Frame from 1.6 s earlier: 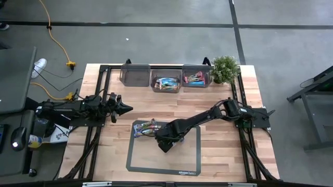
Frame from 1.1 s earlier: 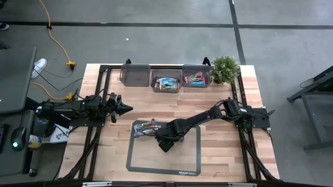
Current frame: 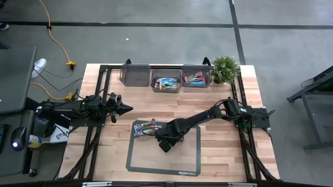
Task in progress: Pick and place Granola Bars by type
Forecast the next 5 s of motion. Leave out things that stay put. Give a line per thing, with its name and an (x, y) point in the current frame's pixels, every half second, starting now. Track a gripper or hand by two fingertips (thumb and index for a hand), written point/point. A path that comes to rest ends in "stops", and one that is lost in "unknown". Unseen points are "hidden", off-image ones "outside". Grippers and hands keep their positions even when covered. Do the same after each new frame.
light blue granola bar: hidden hidden (156, 127) (143, 121) (129, 115) (131, 88) (142, 54) (151, 51) (161, 60) (165, 69) (165, 76)
robot's right gripper: (172, 145)/(174, 143) (170, 145)/(171, 143) (153, 144)/(154, 143) (135, 141)/(135, 139) (128, 134)/(128, 133) (125, 103)/(125, 101) (138, 61)/(139, 59) (150, 59)/(151, 57) (164, 64)/(165, 62) (170, 78)/(170, 76) (170, 79)/(171, 77)

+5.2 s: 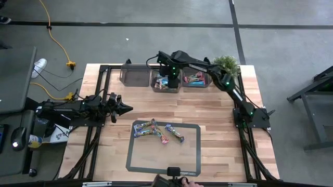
robot's right gripper: (171, 80)/(171, 78) (174, 83)/(174, 81) (172, 84)/(172, 80) (171, 82)/(171, 76) (165, 81)/(167, 76) (153, 85)/(154, 80) (146, 109)/(147, 104) (143, 130)/(145, 123) (139, 138)/(143, 132) (150, 137)/(155, 132) (158, 135)/(163, 130)

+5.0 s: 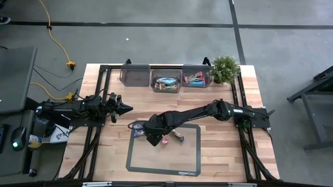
pink granola bar: (160, 135) (160, 135) (160, 135) (160, 135) (160, 135) (160, 135) (160, 135) (160, 135) (160, 135) (159, 133) (154, 130)
robot's right gripper: (158, 135)/(163, 130) (158, 140)/(162, 135) (158, 140)/(163, 136) (158, 140)/(164, 134) (157, 138)/(164, 132) (158, 138)/(165, 132) (160, 138)/(165, 133) (159, 138)/(164, 134) (160, 138)/(164, 135) (160, 135)/(161, 134) (155, 132)/(156, 132)

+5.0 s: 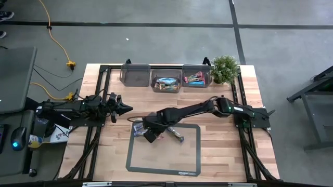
pink granola bar: (154, 130) (136, 124) (120, 119) (127, 86) (141, 56) (167, 38) hidden (196, 60) (195, 65) (193, 74) (192, 80)
human hand: outside outside outside outside outside (205, 182)/(209, 184) (217, 175)/(222, 179) (222, 172)/(229, 177) (220, 173)/(228, 177) (215, 175)/(222, 178) (213, 176)/(220, 179)
robot's right gripper: (155, 132)/(156, 132) (135, 126)/(136, 125) (120, 121)/(120, 120) (120, 97)/(121, 96) (141, 53)/(142, 52) (168, 40)/(168, 39) (192, 44)/(192, 43) (195, 55)/(195, 55) (200, 75)/(200, 74) (195, 79)/(195, 79) (192, 80)/(192, 78)

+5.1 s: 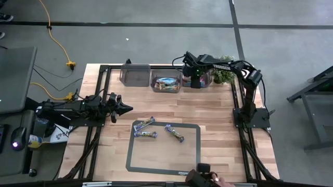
robot's right gripper: (193, 79)/(193, 77) (191, 77)/(192, 73) (184, 85)/(184, 82) (170, 104)/(171, 101) (167, 122)/(168, 119) (169, 130)/(170, 126) (181, 111)/(183, 107) (196, 103)/(197, 100) (213, 93)/(214, 91) (213, 94)/(213, 92) (210, 101)/(210, 100)

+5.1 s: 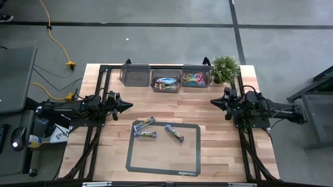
robot's left gripper: (133, 105)/(133, 105) (132, 100)/(132, 101) (131, 98)/(131, 98) (131, 97)/(131, 97) (131, 97)/(131, 97) (131, 97)/(131, 97) (131, 97)/(131, 97) (129, 97)/(129, 97) (137, 105)/(137, 105) (144, 113)/(144, 113) (150, 117)/(150, 117)
robot's right gripper: (210, 102)/(210, 101) (210, 106)/(210, 106) (208, 106)/(208, 106) stops

